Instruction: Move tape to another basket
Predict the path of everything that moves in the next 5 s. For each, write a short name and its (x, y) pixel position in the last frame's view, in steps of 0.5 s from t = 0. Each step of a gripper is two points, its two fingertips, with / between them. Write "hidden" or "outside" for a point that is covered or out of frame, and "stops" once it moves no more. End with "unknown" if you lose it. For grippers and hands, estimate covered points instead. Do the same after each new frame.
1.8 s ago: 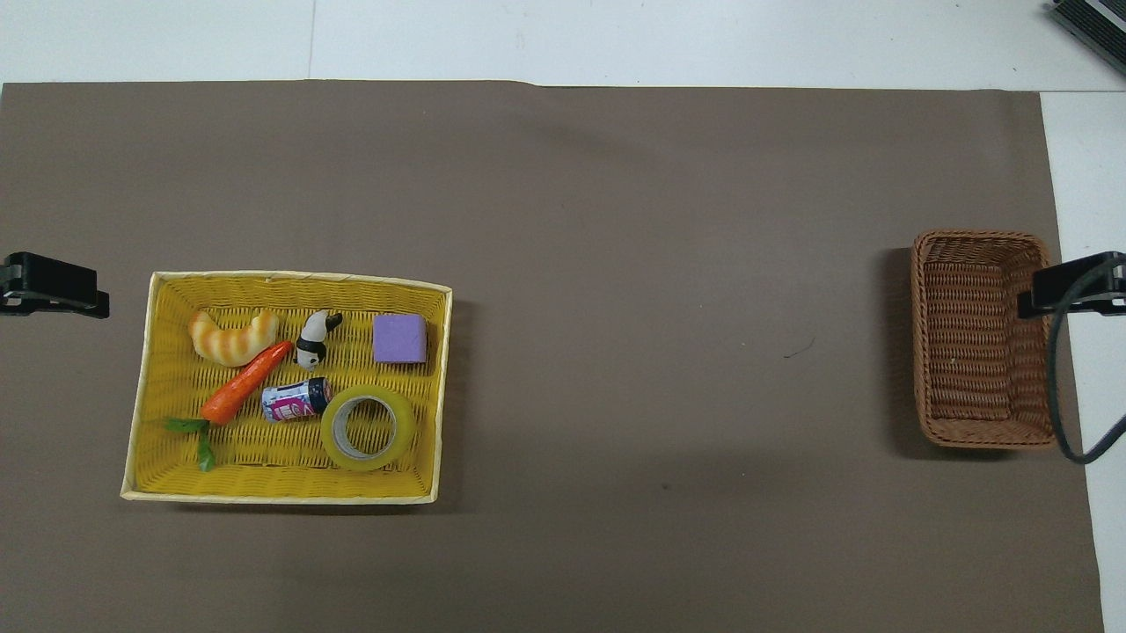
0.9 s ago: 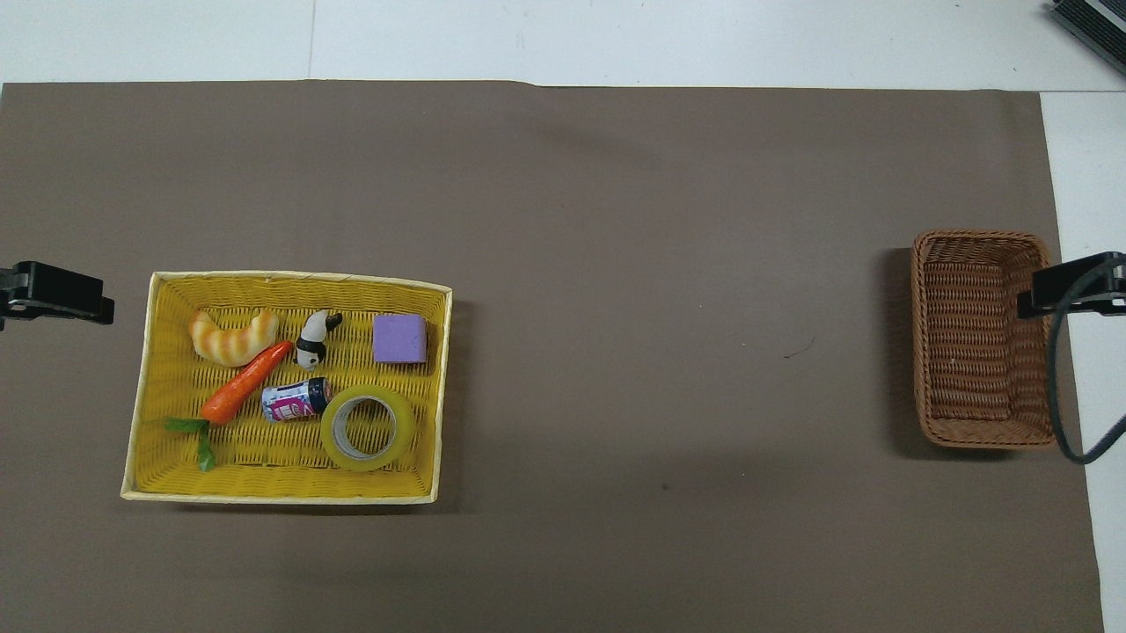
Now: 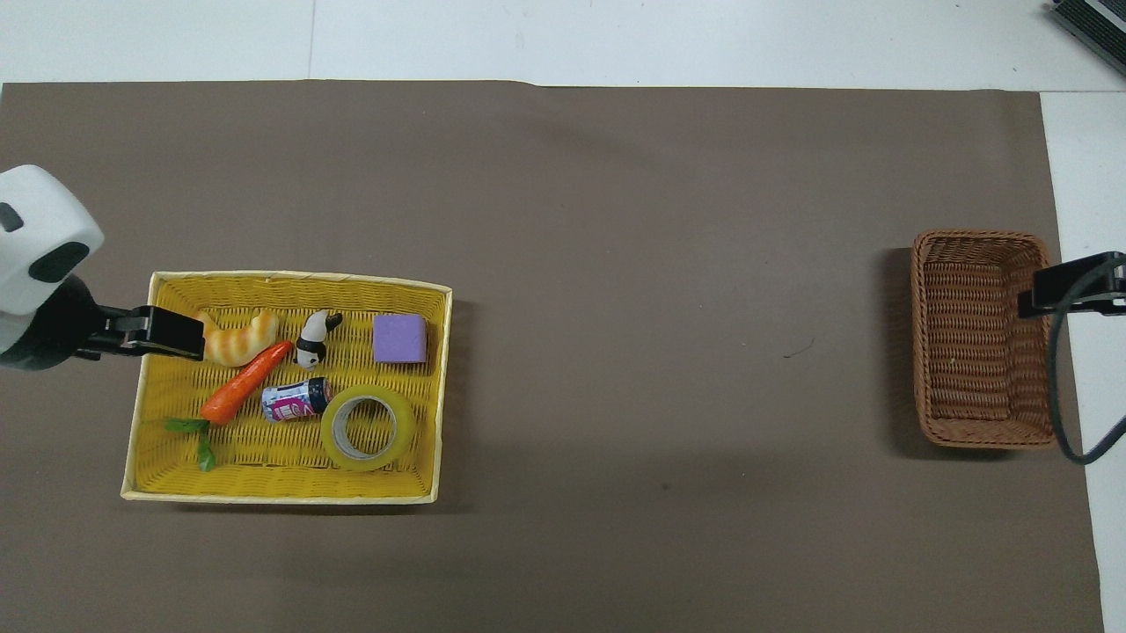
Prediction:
yellow tape roll: (368, 427) (368, 427) (368, 427) (368, 427) (366, 425) (358, 404) (348, 369) (361, 351) (488, 357) (611, 358) (672, 353)
robot's left gripper: (229, 353)/(135, 355) (281, 374)/(197, 375) (315, 393)/(241, 395) (350, 425)/(286, 430) (343, 430)/(325, 432) (337, 402)/(321, 403) (315, 367)/(297, 367) (393, 359)/(372, 362) (525, 368)/(505, 371) (586, 354)/(566, 358) (639, 352)/(618, 357)
robot's right gripper: outside/(1029, 304) outside/(1029, 304) outside/(1029, 304) outside/(1029, 304) outside/(1035, 304) outside/(1029, 304) (1124, 314)/(1020, 305) (976, 294)/(884, 296) (818, 338)/(742, 323) (754, 354)/(691, 339) (728, 347)/(670, 346)

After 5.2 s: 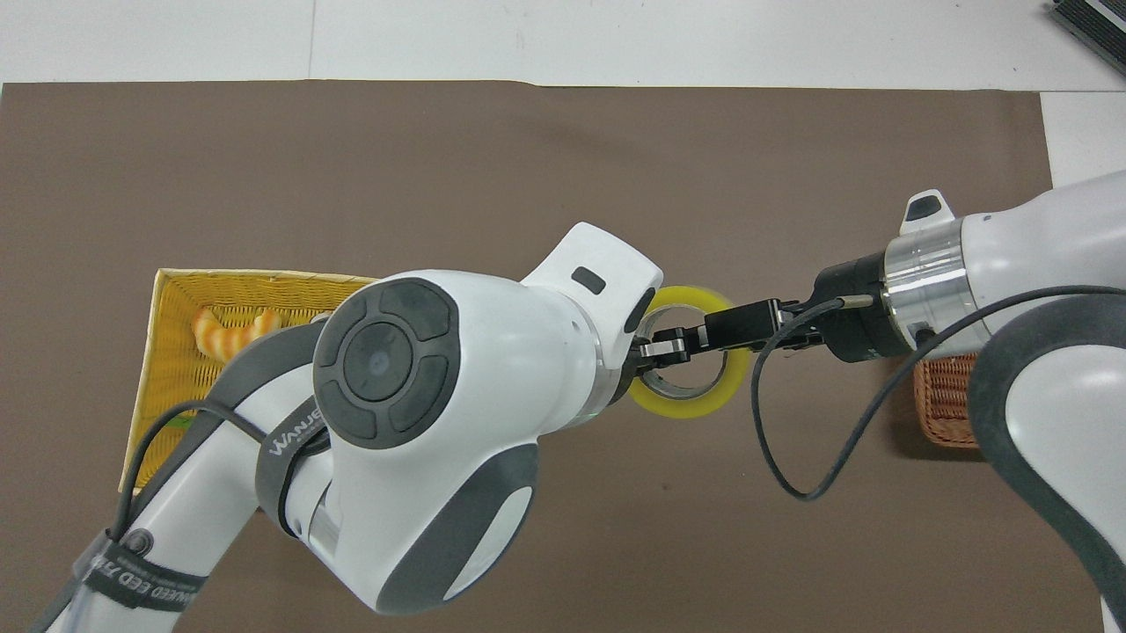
yellow tape roll: (686, 352) (696, 348) (701, 345) (850, 332) (978, 320) (992, 285) (1003, 311) (994, 317) (980, 329) stops
robot's left gripper: (646, 350)/(626, 355) (656, 352)/(635, 356) (675, 329)/(613, 346) (550, 279)/(468, 320) (352, 217)/(276, 250) (198, 233)/(105, 239) (119, 294)/(16, 304) (104, 309)/outside (114, 290)/(13, 296) (85, 319)/outside (87, 320)/outside
robot's right gripper: (741, 342)/(686, 342) (723, 351)/(694, 350) (736, 348)/(736, 348) (855, 339)/(855, 339) (999, 299)/(999, 299) (994, 297)/(994, 297) (1004, 317)/(1004, 317) (989, 331)/(989, 331) (989, 335)/(982, 333) (1018, 333)/(982, 324) (1070, 281)/(1024, 272)

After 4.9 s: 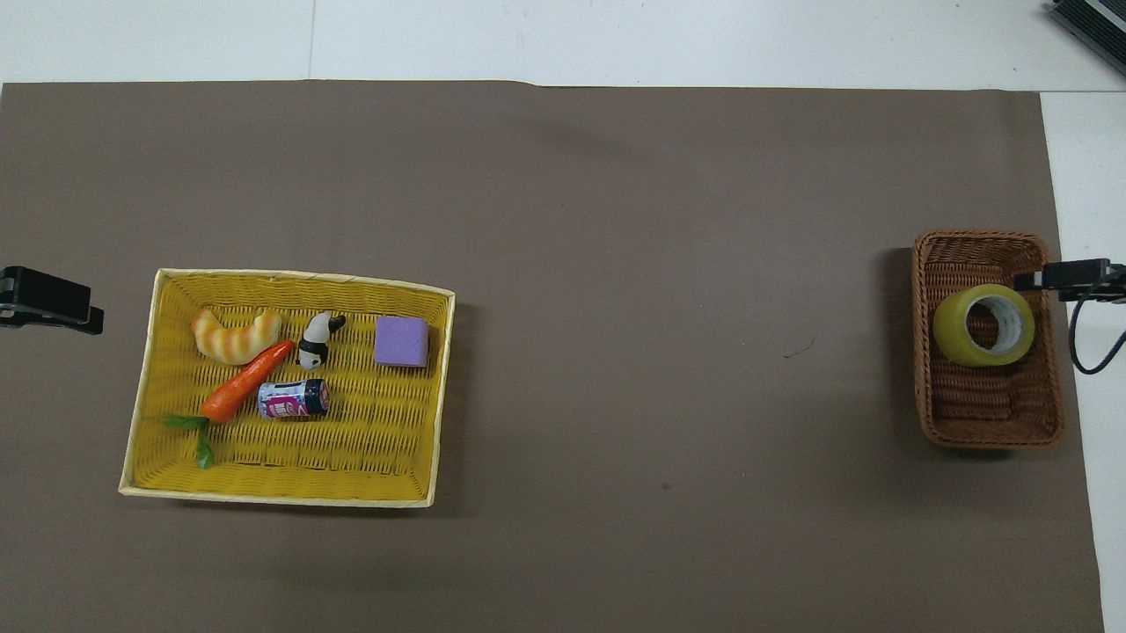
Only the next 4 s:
robot's right gripper: (1063, 290)/(1020, 281) (1080, 256)/(1010, 251) (1032, 268)/(950, 257) (1006, 284)/(917, 269) (1087, 310)/(983, 292) (1096, 324)/(992, 309) (1108, 339)/(1003, 337) (1110, 338)/(1004, 336) (1124, 335)/(1015, 333)

